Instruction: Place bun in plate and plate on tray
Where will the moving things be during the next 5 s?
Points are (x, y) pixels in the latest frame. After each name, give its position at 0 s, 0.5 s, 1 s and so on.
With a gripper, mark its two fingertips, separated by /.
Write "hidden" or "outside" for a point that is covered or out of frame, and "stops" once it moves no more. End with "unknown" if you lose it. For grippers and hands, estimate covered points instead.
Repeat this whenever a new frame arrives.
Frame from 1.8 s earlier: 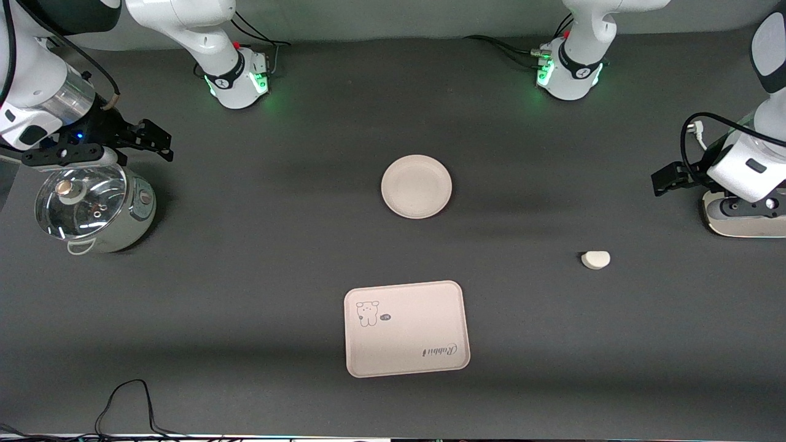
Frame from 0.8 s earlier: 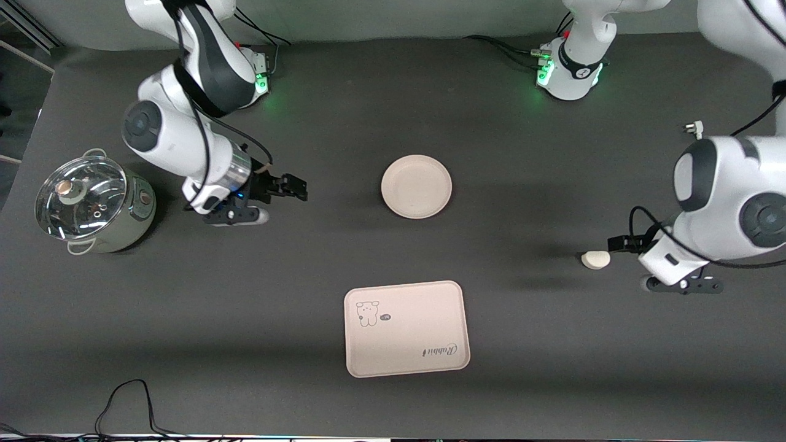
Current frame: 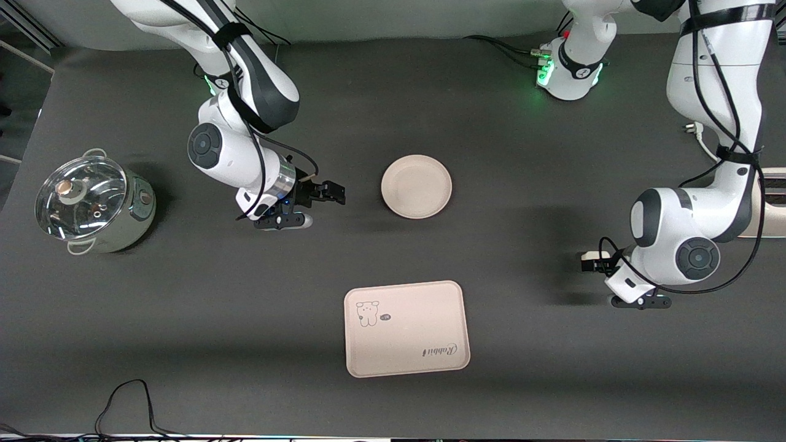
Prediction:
small white bun: (596, 259) (596, 260) (596, 261) (612, 244) (638, 216) hidden hidden hidden hidden hidden hidden
robot's left gripper: (588, 266)/(622, 266) (579, 257)/(612, 256) (584, 256)/(602, 256) (594, 255)/(607, 255) (625, 216)/(641, 216) (623, 176)/(641, 176) (511, 172)/(527, 170) (444, 174)/(457, 171) (413, 180)/(426, 176) (400, 182)/(428, 173) (408, 186)/(438, 175)
robot's right gripper: (311, 204)/(342, 201) (311, 205)/(342, 203) (326, 210)/(357, 207) (324, 218)/(354, 216) (318, 222)/(348, 221) (335, 214)/(364, 212) (336, 214)/(365, 212) (340, 216)/(369, 213) (341, 217)/(371, 213) stops

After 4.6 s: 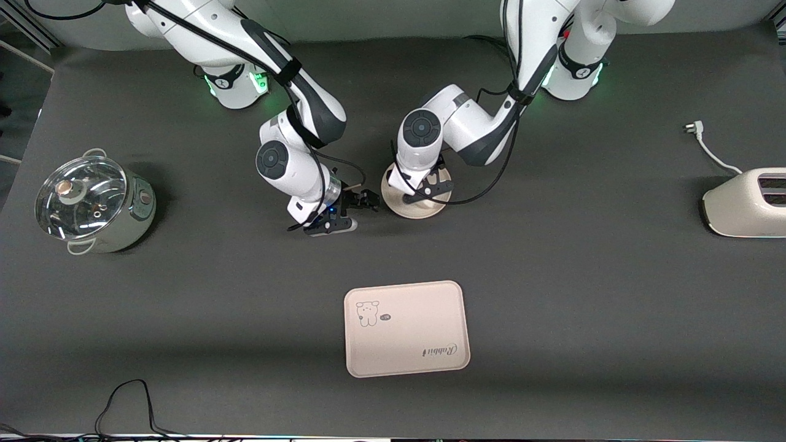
small white bun: hidden hidden (431, 199) (431, 199) (431, 199) (435, 198) (435, 198) (435, 200) (435, 203) (436, 210) (437, 217)
round cream plate: (416, 187) (416, 187) (416, 187) (416, 187) (416, 187) (421, 185) (421, 185) (422, 187) (423, 189) (425, 194) (426, 200)
robot's left gripper: (400, 182)/(429, 172) (412, 188)/(442, 177) (497, 215)/(532, 204) (598, 235)/(636, 228) (629, 202)/(672, 196) (626, 179)/(674, 175) (636, 181)/(684, 175) (640, 187)/(689, 181) (651, 189)/(701, 182) (659, 190)/(709, 182) (686, 192)/(734, 180)
robot's right gripper: (346, 214)/(375, 209) (346, 217)/(376, 213) (347, 222)/(377, 217) (374, 209)/(402, 201) (384, 203)/(400, 199) (388, 204)/(394, 202) (389, 203)/(392, 202) (385, 203)/(392, 201) (383, 203)/(396, 199) (386, 202)/(394, 200) (392, 205)/(393, 205)

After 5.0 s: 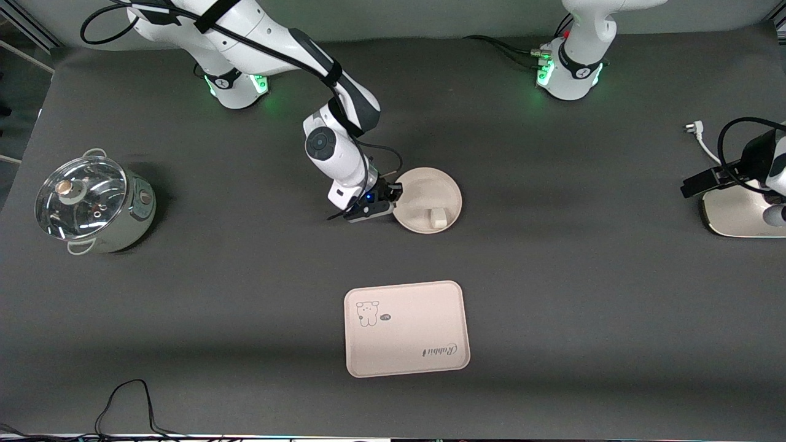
small white bun: (437, 217) (422, 268) (407, 318) (394, 331) (382, 333) (371, 334) stops
round cream plate: (426, 200) (411, 248) (395, 295) (391, 312) (391, 318) (391, 325) stops
robot's left gripper: (686, 192)/(734, 180) (676, 198)/(723, 186) (673, 200)/(720, 189) (672, 201)/(718, 190) (672, 202)/(718, 190) (671, 202)/(717, 190) (674, 203)/(721, 191) (678, 203)/(724, 192) (680, 200)/(727, 189) (690, 174)/(741, 162) (681, 174)/(732, 165)
robot's right gripper: (392, 205)/(393, 205) (388, 235)/(390, 235) (362, 299)/(363, 299) (353, 320)/(355, 320) (344, 328)/(365, 324) (297, 292)/(335, 282) (205, 224)/(250, 213) (163, 166)/(212, 153) stops

